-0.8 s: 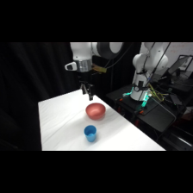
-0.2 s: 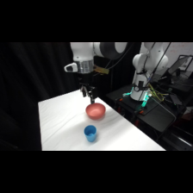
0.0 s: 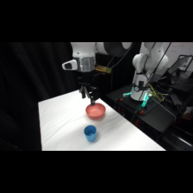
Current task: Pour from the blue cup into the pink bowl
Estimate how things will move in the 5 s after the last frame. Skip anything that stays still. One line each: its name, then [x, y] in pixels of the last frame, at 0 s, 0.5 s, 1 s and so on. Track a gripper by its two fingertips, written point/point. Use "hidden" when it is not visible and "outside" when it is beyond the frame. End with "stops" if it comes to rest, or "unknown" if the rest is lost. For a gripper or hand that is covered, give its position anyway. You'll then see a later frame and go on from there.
blue cup: [90, 133] [90, 133] [90, 133] [90, 133] [90, 133] [89, 134] [86, 132] [83, 116] [88, 104] [94, 97] [96, 92]
gripper: [84, 97]/[92, 105] [83, 108]/[93, 117] [87, 120]/[97, 132] [91, 129]/[101, 141] [90, 132]/[98, 144] [90, 137]/[94, 142] [90, 136]/[90, 137] [85, 119]/[85, 119] [90, 104]/[90, 104] [96, 96]/[96, 96] [99, 90]/[99, 90]

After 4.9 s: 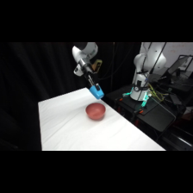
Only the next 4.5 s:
blue cup: [96, 92] [95, 93] [89, 93] [83, 94] [81, 106] [79, 112] [81, 121] [82, 130] [83, 132] [84, 133]
gripper: [99, 91]/[99, 90] [97, 91]/[97, 90] [95, 90]/[95, 89] [85, 93]/[86, 93] [84, 107]/[84, 108] [81, 115]/[81, 115] [85, 125]/[85, 126] [84, 134]/[84, 135] [83, 138]/[84, 138] [82, 136]/[83, 140]

